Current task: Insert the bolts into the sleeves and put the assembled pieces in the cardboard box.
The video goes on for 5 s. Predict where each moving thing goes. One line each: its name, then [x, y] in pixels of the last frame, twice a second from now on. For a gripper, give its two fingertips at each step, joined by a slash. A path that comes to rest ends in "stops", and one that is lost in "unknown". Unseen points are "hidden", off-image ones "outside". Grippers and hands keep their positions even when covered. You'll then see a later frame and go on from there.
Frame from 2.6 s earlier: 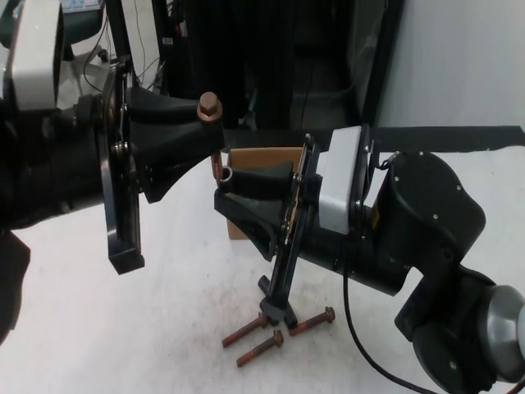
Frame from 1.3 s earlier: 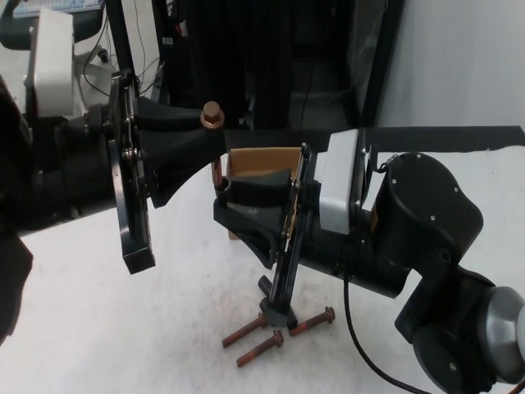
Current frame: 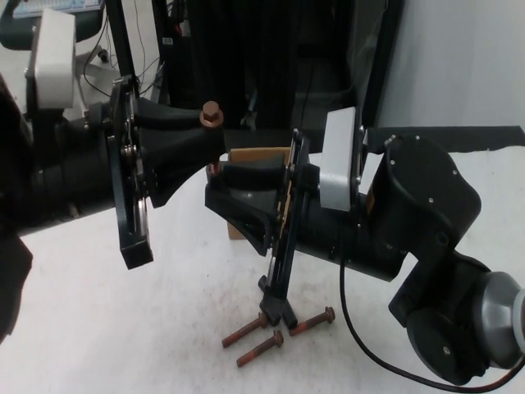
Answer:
rusty bolt: [214, 144] [218, 187] [237, 186] [259, 173] [281, 165] [291, 176] [277, 204] [277, 204] [277, 204] [277, 204] hidden
black sleeve: [216, 180] [217, 186] [235, 179] [258, 168] [279, 160] [288, 170] [276, 202] [276, 202] hidden hidden hidden
left gripper: [224, 142]/[217, 120] [228, 165]/[215, 125] [222, 138]/[209, 103] [212, 99]/[202, 73] [206, 69]/[198, 52] [210, 78]/[204, 63] [212, 89]/[207, 73] [247, 233]/[244, 220] [266, 302]/[260, 289] [270, 317]/[256, 304] [267, 336]/[251, 318]
right gripper: [206, 195]/[216, 172] [206, 202]/[216, 176] [226, 191]/[235, 170] [251, 176]/[259, 161] [273, 164]/[280, 154] [284, 168]/[294, 159] [281, 169]/[299, 161] [355, 184]/[359, 171] [402, 195]/[400, 180] [418, 199]/[415, 184] [421, 200]/[418, 185]

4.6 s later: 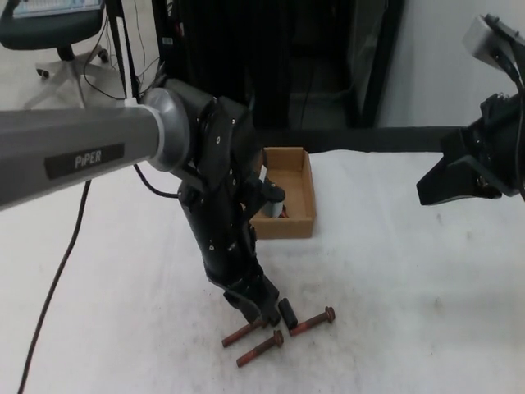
rusty bolt: [246, 330] [246, 330] [246, 330] [246, 330] [246, 331] [244, 332] [244, 233] [168, 127] [40, 59] [63, 163] [63, 163]
left gripper: [271, 320]/[255, 307] [266, 340]/[250, 320] [259, 343]/[244, 323] [254, 343]/[242, 326] [253, 338]/[245, 325] [253, 336]/[246, 324] [258, 236]/[250, 226] [185, 127]/[178, 115] [59, 53]/[54, 38] [79, 158]/[77, 141] [79, 158]/[77, 141]
right gripper: [421, 200]/[418, 185] [421, 200]/[418, 185] [421, 200]/[418, 185] [421, 200]/[418, 185] [421, 200]/[418, 185] [421, 200]/[418, 185] [407, 197]/[404, 181] [355, 225]/[359, 209] [285, 275]/[299, 259] [267, 266]/[282, 250] [265, 295]/[279, 280]

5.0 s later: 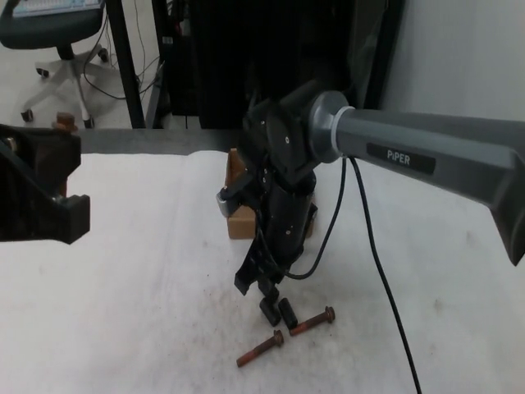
rusty bolt: [63, 163] [63, 165] [63, 165] [78, 97] hidden hidden [221, 5] [221, 6] [221, 6] [220, 7] [217, 7]
black sleeve: [268, 287] [268, 290] [268, 290] [250, 223] [262, 104] [260, 77] [231, 115] [224, 74] [229, 73] stops
black sleeve: [270, 311] [262, 318] [262, 318] [258, 331] [254, 339] stops
left gripper: [79, 158]/[77, 141] [80, 160]/[78, 144] [80, 160]/[78, 144] [94, 88]/[90, 69] outside outside outside outside outside outside outside
right gripper: [265, 295]/[279, 280] [267, 305]/[279, 287] [266, 303]/[276, 289] [244, 237]/[253, 222] [257, 119]/[263, 96] [256, 96]/[262, 67] [224, 139]/[235, 107] [212, 100]/[228, 68] [218, 98]/[233, 67] [220, 97]/[234, 65] [217, 96]/[232, 62]

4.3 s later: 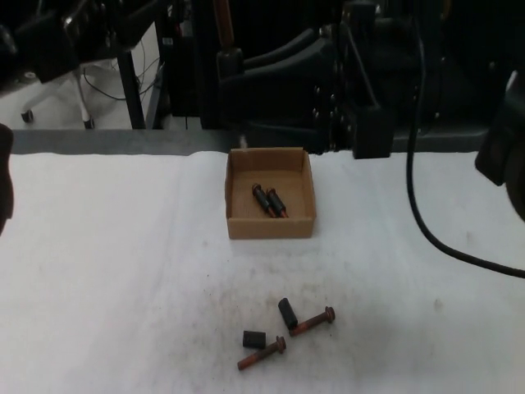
rusty bolt: [221, 7] [219, 7] [216, 8] [214, 9] [217, 17] [221, 42] [250, 84] [298, 109] [283, 146] [282, 185] [285, 191]
black sleeve: [232, 72] [229, 70] [226, 69] [224, 68] [225, 68] [225, 66] [249, 80] [297, 102] [282, 140] [279, 180] [282, 187]
left gripper: outside outside outside outside outside [234, 37]/[226, 12] outside outside [193, 18]/[184, 9] [198, 69]/[193, 47] [200, 97]/[195, 76]
right gripper: [221, 97]/[235, 66] [218, 96]/[233, 63] [216, 96]/[230, 60] [214, 96]/[228, 58] [215, 96]/[229, 60] [214, 92]/[229, 58] [239, 97]/[251, 69] [289, 110]/[302, 95] [280, 146]/[289, 136] [277, 174]/[289, 164] [290, 141]/[311, 129]

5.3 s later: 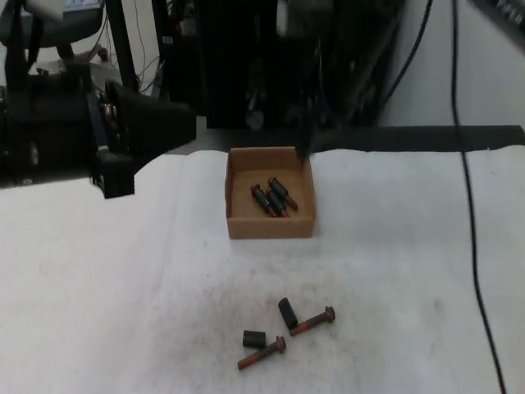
rusty bolt: [313, 322] [313, 322] [313, 322] [313, 322] [313, 322] [313, 321] [314, 308] [318, 280] hidden hidden [45, 126]
black sleeve: [288, 313] hidden hidden hidden [288, 313] [288, 313] [286, 308] [282, 297] [280, 293] stops
left gripper: [195, 128]/[191, 111] [281, 281]/[272, 260] [331, 364]/[318, 341] [328, 342]/[315, 321] [323, 328]/[311, 310] [318, 326]/[309, 312] [321, 312]/[314, 300] [327, 283]/[321, 272] outside outside [61, 117]/[54, 100]
right gripper: [302, 154]/[326, 138] [394, 195]/[404, 159] [455, 228]/[462, 180] [471, 249]/[491, 199] [481, 261]/[509, 212] [481, 261]/[509, 213] [481, 261]/[509, 213] [481, 261]/[509, 213] [429, 255]/[454, 209] [344, 245]/[361, 201] [298, 237]/[316, 209]

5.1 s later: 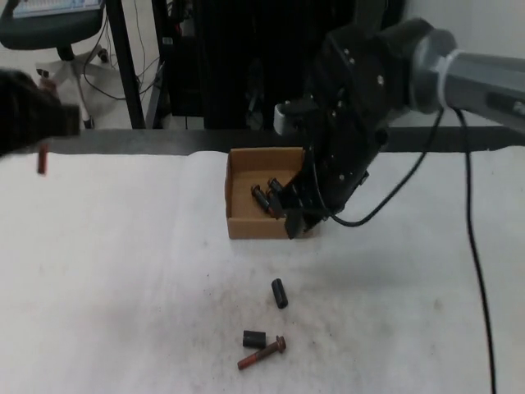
rusty bolt: [45, 126] [76, 187] [76, 187] [77, 192] [82, 182] [107, 118] [135, 22] [177, 38] [220, 54] [238, 56] [247, 60]
black sleeve: [280, 293] [280, 293] [280, 293] [280, 293] [284, 292] [294, 264] [288, 141] [274, 126] [265, 146] [265, 130] [267, 133]
left gripper: [61, 117]/[54, 100] [89, 178]/[86, 163] [89, 178]/[86, 163] [91, 182]/[87, 167] [95, 173]/[92, 158] [112, 130]/[108, 114] outside [189, 23]/[181, 4] [230, 41]/[223, 20] [247, 46]/[240, 25] [255, 52]/[248, 29]
right gripper: [290, 236]/[309, 212] [288, 291]/[304, 271] [274, 308]/[290, 287] [275, 307]/[289, 292] [279, 305]/[291, 294] [289, 278]/[299, 263] [284, 161]/[291, 134] [264, 146]/[274, 120] [255, 166]/[264, 141] [253, 152]/[264, 126] [254, 154]/[266, 130]

